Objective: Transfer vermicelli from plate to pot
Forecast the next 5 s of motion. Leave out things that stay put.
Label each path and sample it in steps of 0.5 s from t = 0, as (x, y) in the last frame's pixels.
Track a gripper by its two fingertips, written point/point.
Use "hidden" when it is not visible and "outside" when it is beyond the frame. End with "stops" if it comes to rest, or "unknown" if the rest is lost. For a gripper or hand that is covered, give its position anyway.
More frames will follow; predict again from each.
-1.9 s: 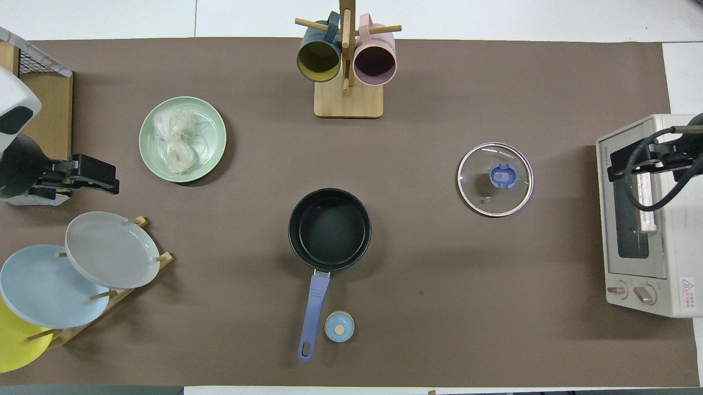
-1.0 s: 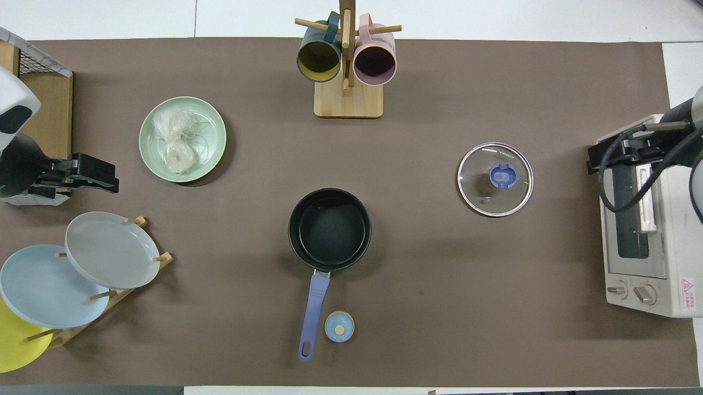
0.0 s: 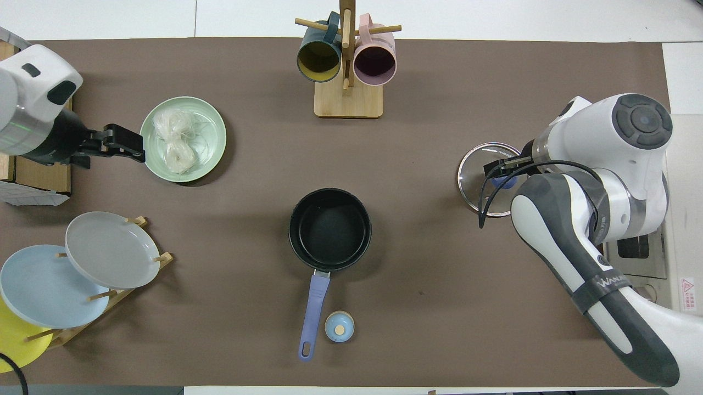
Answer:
white vermicelli bundle: (177, 139) (177, 140) (178, 140) (182, 139) (187, 138) (278, 196) (326, 237) (333, 244) (334, 241) (327, 233) (322, 229)
glass lid with blue knob: (495, 180) (495, 180) (495, 180) (494, 180) (493, 180) (496, 177) (509, 174) (515, 176) (518, 179) (516, 180) (508, 182)
robot's left gripper: (139, 154)/(87, 161) (170, 132)/(130, 140) (187, 125)/(150, 134) (185, 131)/(166, 135) (191, 124)/(179, 127) (277, 167)/(263, 170) (330, 217)/(316, 220) (334, 232)/(322, 235) (337, 224)/(326, 227) (331, 218)/(321, 220) (303, 180)/(261, 190)
robot's right gripper: (532, 167)/(491, 174) (520, 168)/(483, 177) (518, 173)/(483, 183) (515, 175)/(484, 184) (511, 175)/(486, 183) (513, 174)/(488, 182) (530, 167)/(502, 176) (540, 170)/(511, 180) (542, 171)/(513, 181) (538, 172)/(509, 182) (534, 174)/(505, 183)

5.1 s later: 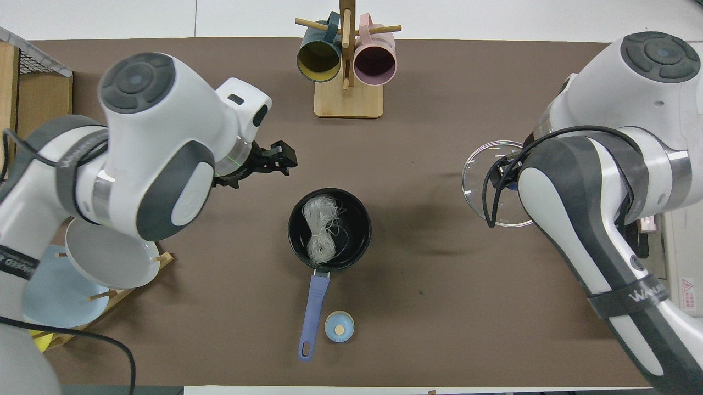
glass lid with blue knob: (505, 183) (434, 194) (356, 208) (335, 218) hidden hidden hidden hidden (328, 229) stops
robot's left gripper: (284, 168)/(237, 181) (171, 156)/(117, 173) (112, 166)/(55, 176) (110, 169)/(51, 176) (115, 173)/(56, 178) (117, 177)/(57, 181) (121, 181)/(62, 185) (125, 185)/(66, 188) stops
robot's right gripper: (529, 176)/(499, 185) (449, 196)/(415, 200) (380, 206)/(346, 205) (353, 221)/(321, 220) (348, 228)/(316, 228) (341, 230)/(311, 231) (345, 231)/(315, 232) (344, 230)/(312, 231) (363, 211)/(317, 210) (475, 181)/(422, 181) (615, 182)/(552, 185)

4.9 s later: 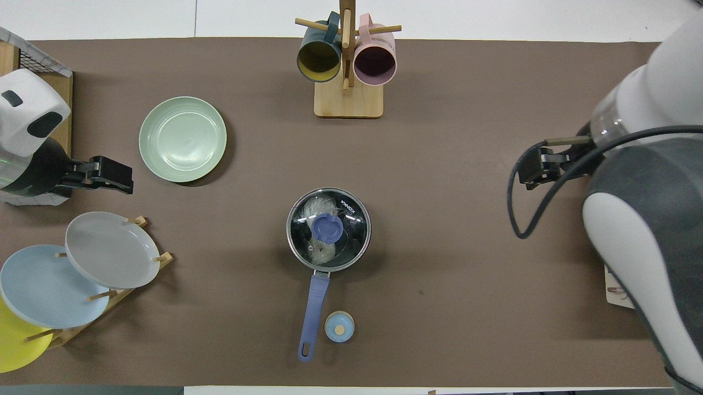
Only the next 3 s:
robot's right gripper: (588, 180)/(526, 183) (628, 198)/(567, 201) (661, 191)/(600, 193) (669, 189)/(609, 192) (683, 188)/(621, 189) (685, 186)/(623, 187) (674, 175)/(613, 178)

